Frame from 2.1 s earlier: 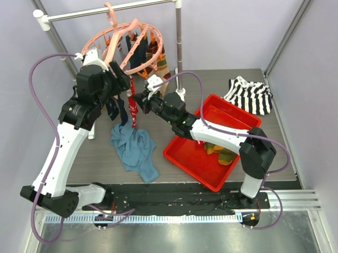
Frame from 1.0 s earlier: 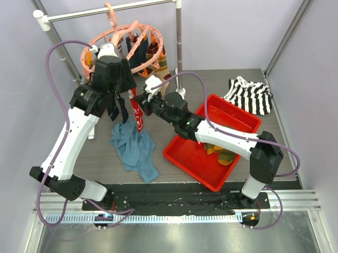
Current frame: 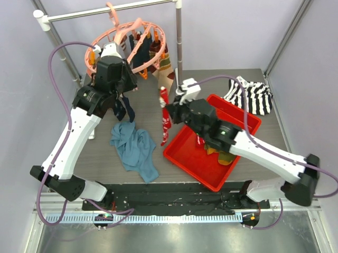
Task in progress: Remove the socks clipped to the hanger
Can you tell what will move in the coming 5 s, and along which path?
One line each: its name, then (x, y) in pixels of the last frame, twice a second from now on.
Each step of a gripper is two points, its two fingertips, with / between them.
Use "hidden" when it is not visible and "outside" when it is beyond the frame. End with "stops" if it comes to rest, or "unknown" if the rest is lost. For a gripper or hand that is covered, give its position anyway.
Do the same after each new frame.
red patterned sock: (165, 114) (204, 130) (208, 148) (207, 147) stops
navy sock with beige cuff: (128, 104) (132, 104) (129, 105) (124, 107) (112, 106) (109, 104) (105, 101) (102, 99) (100, 97) stops
pink round clip hanger: (125, 49) (124, 49) (123, 50) (123, 50) (121, 51) stops
robot's left gripper: (131, 79)/(136, 77) (125, 85)/(143, 80) (123, 87)/(142, 82) (126, 84)/(145, 79) (109, 88)/(130, 82) (116, 77)/(136, 72) (130, 74)/(149, 71) (92, 86)/(113, 80) (89, 104)/(104, 96) (84, 102)/(98, 94) (98, 97)/(100, 95)
robot's right gripper: (168, 106)/(168, 106) (214, 120)/(214, 120) (211, 120)/(229, 123) (181, 106)/(194, 106) (134, 114)/(147, 107) (125, 109)/(138, 102) (131, 112)/(143, 105) (134, 113)/(146, 107) (137, 117)/(150, 109) (143, 115)/(156, 108) (145, 113)/(157, 106)

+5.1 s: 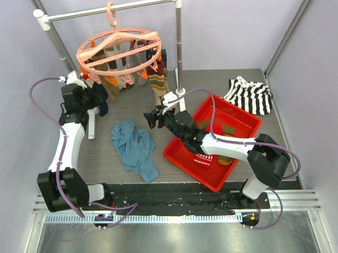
navy sock with beige cuff: (99, 97) (106, 98) (118, 100) (129, 102) (133, 101) (135, 102) (135, 104) (135, 105) (136, 105) (136, 106) (152, 111)
navy sock with beige cuff: hidden hidden hidden hidden (119, 105) (115, 104) (111, 103) (111, 103) (115, 104) stops
robot's left gripper: (100, 95)/(100, 95) (105, 95)/(105, 95) (121, 100)/(121, 99) (131, 103)/(132, 103) (127, 100)/(134, 97) (113, 89)/(126, 85) (110, 86)/(124, 83) (109, 85)/(121, 81) (113, 82)/(124, 78) (117, 82)/(127, 79) (122, 77)/(123, 77)
robot's right gripper: (145, 113)/(157, 106) (141, 113)/(154, 105) (130, 117)/(144, 106) (128, 116)/(142, 106) (138, 106)/(138, 106) (141, 110)/(141, 110) (141, 116)/(142, 116) (141, 117)/(141, 117) (140, 118)/(140, 118) (140, 118)/(140, 118) (146, 116)/(146, 116)

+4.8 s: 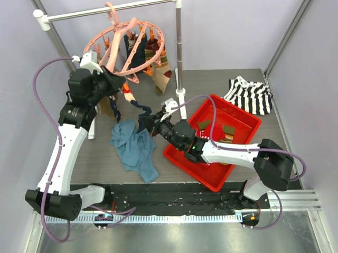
navy sock with beige cuff: (138, 107) (175, 117) hidden (225, 137) stops
navy sock with beige cuff: (114, 104) (114, 102) (115, 103) (117, 104) (117, 105) (116, 103) (116, 103) (119, 103) (121, 104) (120, 109) (121, 109)
robot's left gripper: (122, 79)/(123, 78) (122, 77)/(123, 77) (125, 78)/(131, 76) (127, 79)/(136, 76) (129, 79)/(139, 77) (132, 77)/(141, 75) (133, 78)/(143, 75) (119, 77)/(131, 73) (99, 88)/(112, 81) (97, 87)/(109, 80) (107, 81)/(108, 80)
robot's right gripper: (142, 117)/(142, 117) (173, 113)/(174, 113) (206, 126)/(218, 128) (193, 113)/(210, 116) (150, 110)/(164, 104) (120, 118)/(132, 108) (113, 106)/(115, 105) (120, 106)/(120, 106) (123, 109)/(123, 109) (121, 114)/(121, 114) (121, 115)/(121, 115)

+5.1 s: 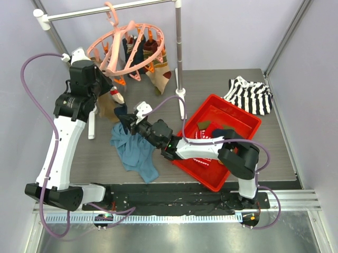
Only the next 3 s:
navy sock with beige cuff: (121, 109) (141, 127) (183, 124) (210, 117) (201, 129) (199, 132) (199, 132)
robot's left gripper: (107, 81)/(108, 80) (107, 81)/(109, 80) (99, 83)/(112, 76) (104, 95)/(123, 91) (126, 117)/(142, 119) (128, 114)/(142, 117) (124, 115)/(139, 118)
robot's right gripper: (121, 115)/(121, 115) (138, 121)/(138, 121) (182, 115)/(182, 115) (212, 111)/(213, 111) (205, 126)/(226, 126) (214, 116)/(235, 117) (227, 117)/(245, 117)

